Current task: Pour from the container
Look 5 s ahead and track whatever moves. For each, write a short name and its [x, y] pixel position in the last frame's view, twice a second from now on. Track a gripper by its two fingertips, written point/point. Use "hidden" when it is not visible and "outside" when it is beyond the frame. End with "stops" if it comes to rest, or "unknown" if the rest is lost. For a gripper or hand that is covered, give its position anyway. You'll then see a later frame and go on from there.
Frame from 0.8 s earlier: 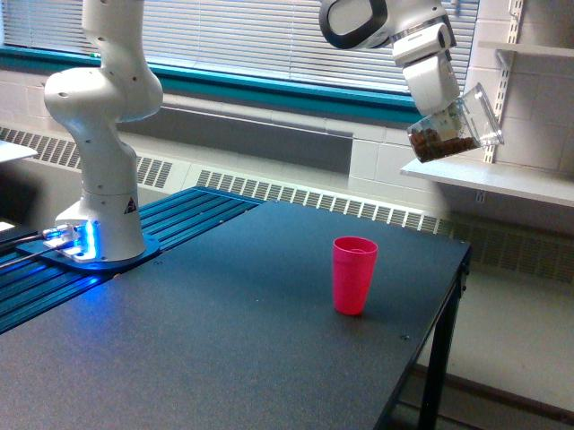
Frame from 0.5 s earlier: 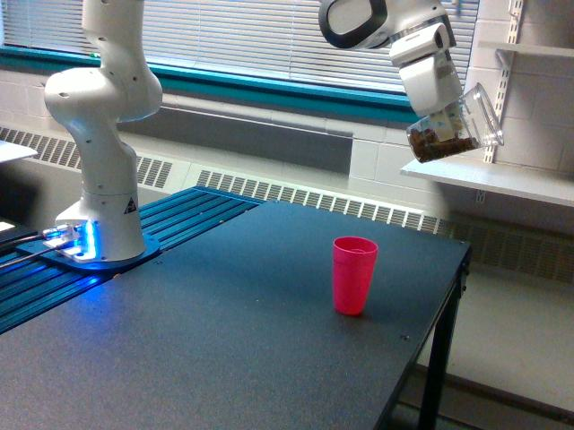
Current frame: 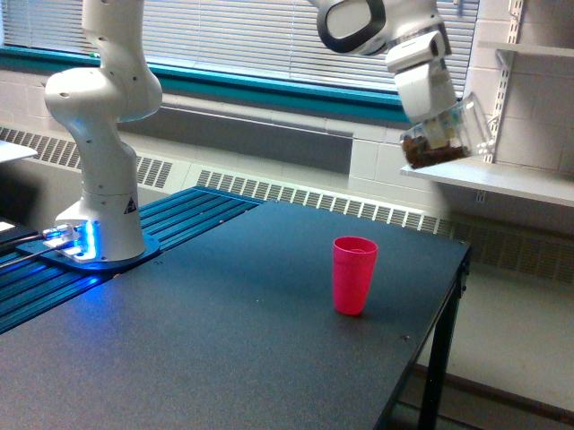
clear plastic container: [448, 135] [413, 159] [376, 168] [338, 176] [320, 187] [313, 199] [312, 209] [319, 212] [323, 210] [326, 209] [322, 213]
brown nuts: [430, 154] [396, 173] [360, 181] [324, 188] [305, 197] [299, 208] [300, 218] [309, 223] [316, 223] [321, 223] [318, 226]
gripper: [446, 143]/[447, 142] [411, 165]/[412, 164] [375, 165]/[376, 164] [336, 181]/[338, 181] [317, 193]/[318, 192] [310, 204]/[312, 203] [310, 214]/[311, 213] [316, 217]/[317, 216] [318, 216]/[319, 216] [323, 213]/[324, 212] [319, 218]/[320, 217]

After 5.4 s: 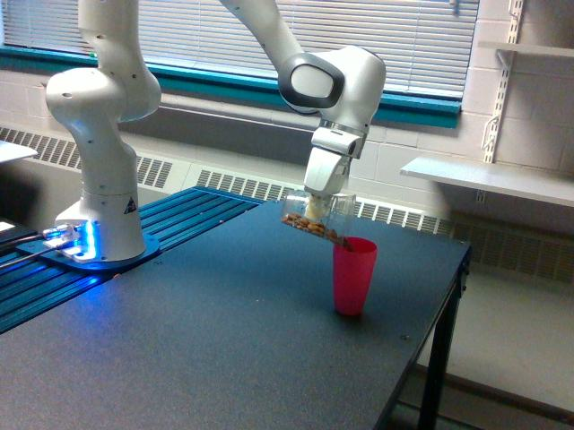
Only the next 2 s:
clear plastic container: [318, 215] [323, 215] [328, 215] [331, 216] [333, 214]
brown nuts: [315, 228] [324, 232] [333, 236] hidden hidden
gripper: [316, 218]/[317, 218] [318, 218]/[318, 217] [324, 219]/[325, 219] stops

